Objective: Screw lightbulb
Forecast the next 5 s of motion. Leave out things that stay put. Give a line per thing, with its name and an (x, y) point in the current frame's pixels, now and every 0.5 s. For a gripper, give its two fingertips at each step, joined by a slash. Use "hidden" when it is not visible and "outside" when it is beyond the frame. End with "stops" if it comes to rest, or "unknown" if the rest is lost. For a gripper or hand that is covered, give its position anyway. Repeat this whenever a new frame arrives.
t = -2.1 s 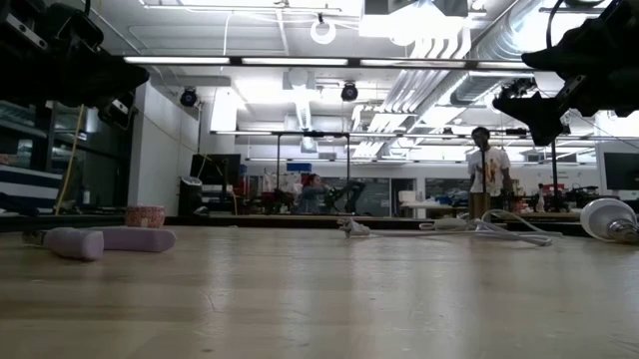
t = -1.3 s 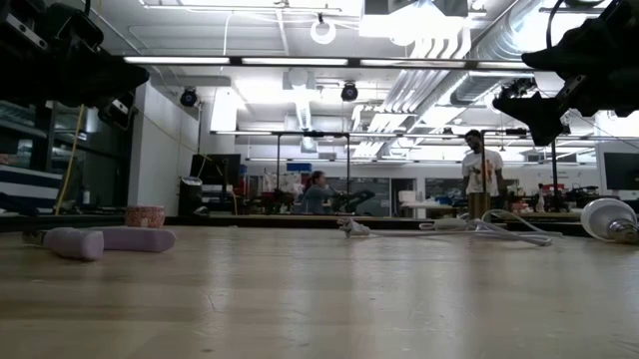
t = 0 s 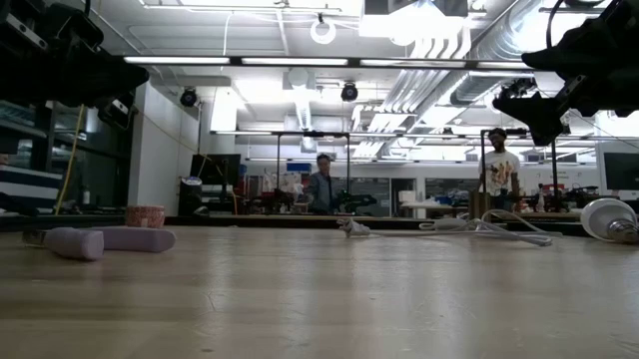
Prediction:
robot's left gripper: (149, 78)/(149, 78) (149, 78)/(149, 78) (149, 78)/(149, 78) (149, 78)/(149, 78) (149, 78)/(149, 78) (149, 78)/(149, 78) (149, 78)/(149, 78) (149, 78)/(149, 78) (149, 78)/(149, 78) outside outside

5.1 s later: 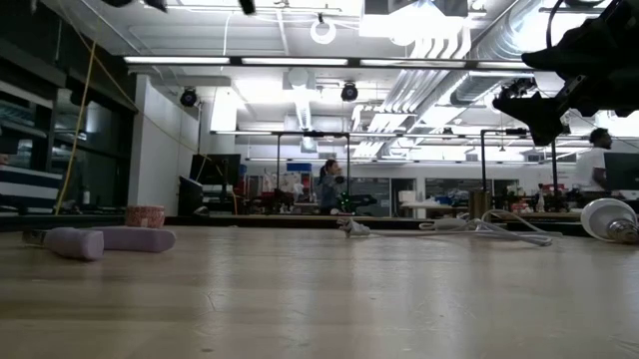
brass lamp socket base: (479, 209) (479, 209) (479, 209) (479, 209) (479, 209) (478, 209) (478, 209) (478, 209) (451, 177) (416, 136) (381, 95)
white power cord: (451, 228) (451, 228) (451, 228) (451, 228) (451, 228) (451, 228) (451, 228) (451, 228) (437, 216) (419, 201) (401, 186)
robot's left gripper: outside outside outside (300, 15)/(300, 15) (292, 50)/(292, 50) (292, 54)/(292, 54) (292, 56)/(292, 56) (292, 56)/(292, 56) (289, 60)/(289, 60) outside outside
robot's right gripper: (520, 63)/(494, 104) (519, 1)/(500, 49) (470, 4)/(472, 44) (428, 96)/(452, 118) (449, 165)/(481, 172) (455, 203)/(489, 210) (465, 210)/(500, 213) (468, 210)/(496, 213) (471, 210)/(489, 212) (454, 162)/(470, 166) (388, 79)/(397, 92)

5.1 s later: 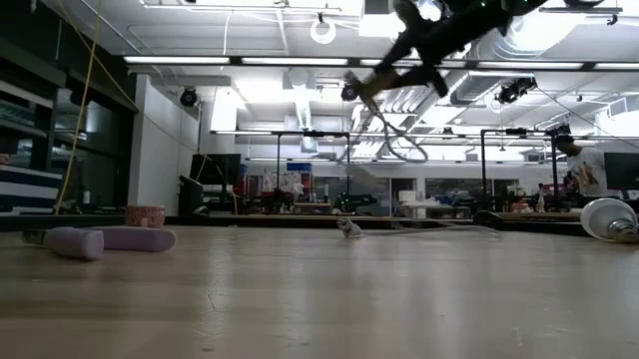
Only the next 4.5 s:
brass lamp socket base: (374, 87) (320, 115) (266, 143) (264, 178) (272, 206) stops
white power cord: (397, 182) (357, 200) (316, 218) (315, 226) (321, 230) stops
robot's left gripper: outside (219, 17)/(219, 17) (226, 10)/(226, 10) (229, 1)/(229, 1) (230, 4)/(230, 4) (230, 5)/(230, 5) (245, 28)/(245, 28) (281, 48)/(281, 48) stops
robot's right gripper: (372, 71)/(381, 86) (348, 82)/(352, 104) (267, 107)/(275, 126) (249, 184)/(263, 193) (258, 168)/(273, 178) (323, 143)/(328, 151) (428, 160)/(441, 168) (509, 165)/(547, 169) (551, 201)/(599, 200) (529, 168)/(571, 168)

